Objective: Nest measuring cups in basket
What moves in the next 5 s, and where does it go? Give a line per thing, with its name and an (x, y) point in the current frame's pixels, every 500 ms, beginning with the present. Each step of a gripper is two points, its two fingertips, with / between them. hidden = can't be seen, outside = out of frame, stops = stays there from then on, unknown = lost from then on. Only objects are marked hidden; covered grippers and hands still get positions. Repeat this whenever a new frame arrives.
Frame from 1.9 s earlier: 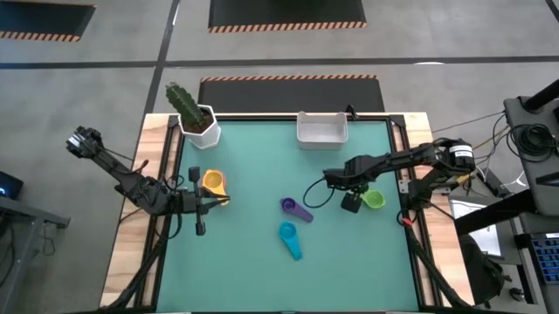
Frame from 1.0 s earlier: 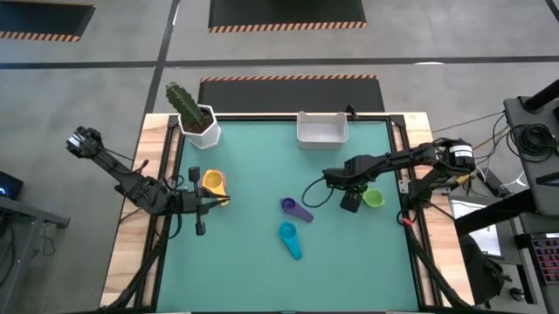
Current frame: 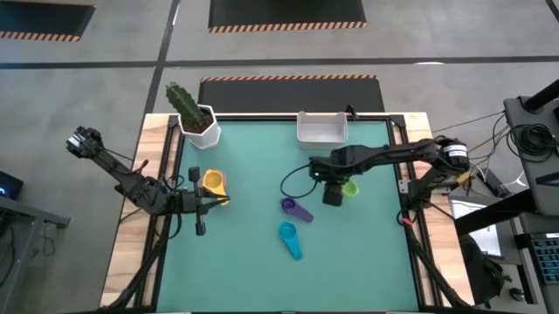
green measuring cup: (343, 188) (320, 182) (301, 180) (282, 181) (268, 185) (261, 191) stops
robot's left gripper: (230, 198)/(230, 198) (230, 198)/(230, 198) (230, 198)/(230, 198) (230, 198)/(230, 198) (230, 198)/(230, 198) (230, 198)/(230, 198) (230, 198)/(230, 198) (232, 189)/(232, 189) (244, 202)/(244, 202) (254, 201)/(258, 211) (257, 192)/(260, 200)
robot's right gripper: (329, 187)/(330, 180) (305, 183)/(304, 176) (288, 181)/(287, 174) (270, 183)/(268, 176) (261, 193)/(258, 187) (259, 202)/(254, 196) (257, 204)/(251, 195) (275, 208)/(270, 198) (291, 221)/(286, 210) (303, 225)/(299, 214) (309, 224)/(305, 213)

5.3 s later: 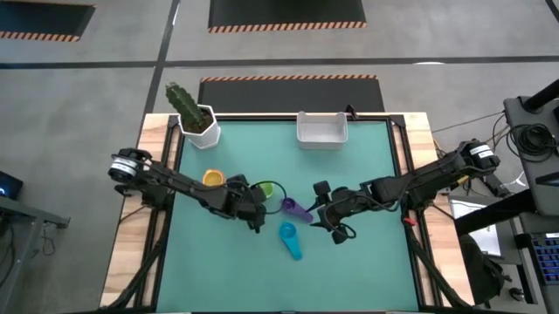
green measuring cup: (259, 194) (260, 194) (262, 194) (263, 195) (266, 196) (265, 196) (251, 193) (237, 188) (212, 179) (211, 182) (209, 184)
robot's left gripper: (255, 192)/(260, 203) (253, 190)/(258, 201) (254, 191)/(258, 200) (254, 189)/(260, 199) (257, 194)/(258, 195) (257, 191)/(257, 191) (224, 190)/(224, 190) (219, 196)/(219, 196) (202, 179)/(202, 179) (201, 178)/(201, 178) (205, 182)/(205, 182)

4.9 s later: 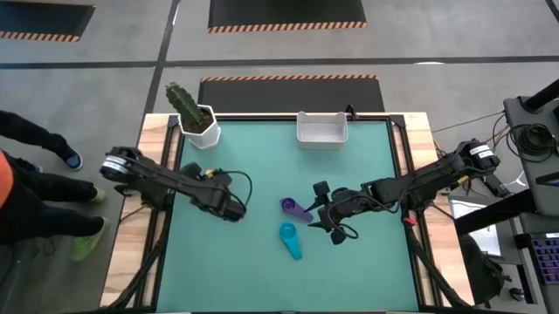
robot's left gripper: (205, 181)/(205, 181) (202, 181)/(202, 181) (201, 181)/(201, 181) (201, 181)/(201, 181) (199, 181)/(202, 185) (202, 179)/(209, 188) (213, 194)/(214, 201) (193, 194)/(193, 194) (192, 192)/(192, 192) (194, 188)/(194, 188) (198, 192)/(198, 192)

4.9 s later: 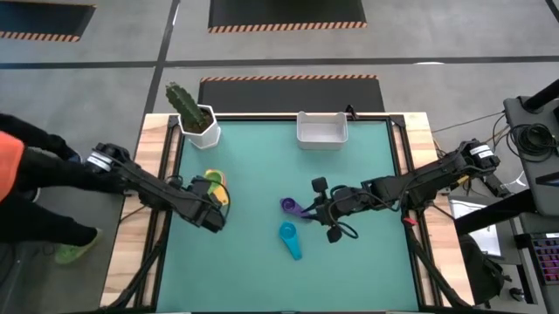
robot's left gripper: (197, 190)/(197, 190) (204, 196)/(204, 196) (210, 200)/(210, 200) (210, 214)/(210, 214) (209, 205)/(209, 205) (213, 206)/(213, 206) (213, 209)/(213, 209) (213, 205)/(213, 205) stops
robot's right gripper: (302, 216)/(301, 214) (302, 216)/(301, 214) (303, 216)/(302, 214) (304, 215)/(303, 213) (301, 205)/(301, 203) (302, 205)/(301, 203) (302, 205)/(301, 203) (302, 205)/(301, 203) (293, 196)/(293, 195) (258, 185)/(258, 185) (243, 186)/(243, 186)

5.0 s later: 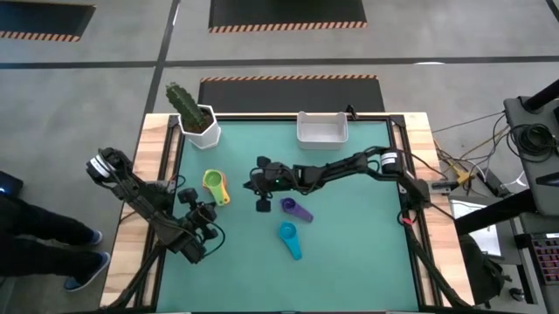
robot's left gripper: (215, 203)/(215, 203) (217, 202)/(217, 202) (216, 205)/(216, 205) (217, 204)/(217, 204) (218, 204)/(218, 204) (219, 204)/(219, 204) (219, 204)/(219, 204) (219, 204)/(219, 204) (219, 206)/(219, 206) (229, 220)/(229, 220) (241, 253)/(241, 253)
robot's right gripper: (243, 186)/(243, 186) (242, 186)/(242, 186) (240, 187)/(240, 187) (234, 189)/(234, 189) (230, 191)/(230, 191) (228, 193)/(228, 193) (228, 196)/(228, 196) (228, 196)/(228, 196) (234, 195)/(234, 195) (275, 217)/(275, 217) (294, 250)/(294, 250)

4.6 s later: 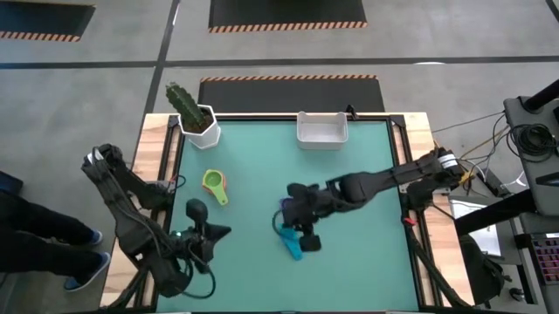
blue measuring cup: (290, 239) (290, 239) (290, 239) (290, 239) (290, 239) (290, 239) (290, 239) (283, 236) hidden hidden (269, 226)
robot's left gripper: (231, 229)/(231, 229) (242, 254)/(242, 254) (228, 232)/(228, 232) (225, 225)/(225, 225) stops
robot's right gripper: (283, 225)/(283, 225) (297, 253)/(297, 253) (299, 249)/(300, 246) (291, 248)/(301, 237) (288, 249)/(300, 237) (287, 249)/(299, 238) (289, 248)/(298, 239) (284, 248)/(291, 241) (269, 235)/(276, 228) (260, 227)/(264, 222) (263, 227)/(265, 220)

